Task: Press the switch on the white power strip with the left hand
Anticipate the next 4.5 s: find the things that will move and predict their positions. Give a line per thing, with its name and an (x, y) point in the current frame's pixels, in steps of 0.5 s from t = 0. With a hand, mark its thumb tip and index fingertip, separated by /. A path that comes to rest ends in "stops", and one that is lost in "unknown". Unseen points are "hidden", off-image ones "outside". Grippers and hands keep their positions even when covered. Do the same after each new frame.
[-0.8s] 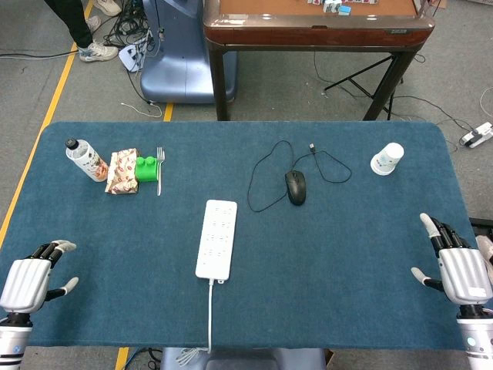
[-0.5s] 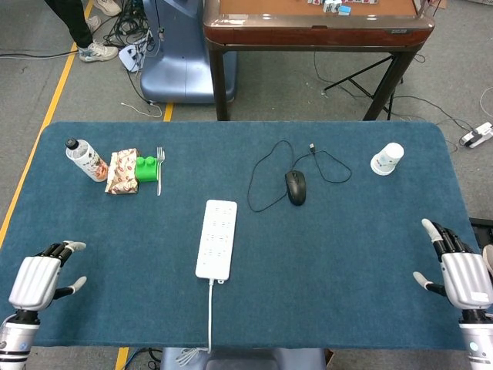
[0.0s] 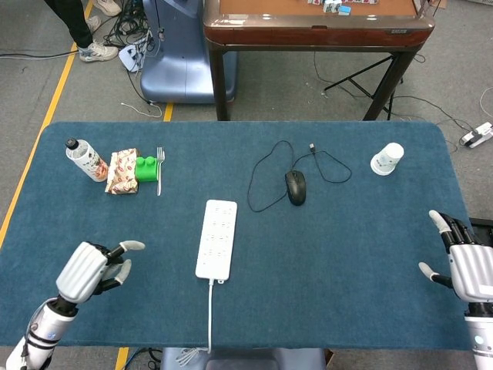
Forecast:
left robot hand: (129, 261)/(144, 247) (173, 272)/(194, 257) (208, 280)/(233, 265) (208, 279)/(230, 265) (208, 279)/(228, 265) (203, 277)/(222, 264) (196, 276)/(213, 263) (197, 276)/(213, 263) (197, 275)/(213, 262) (163, 253)/(182, 236)

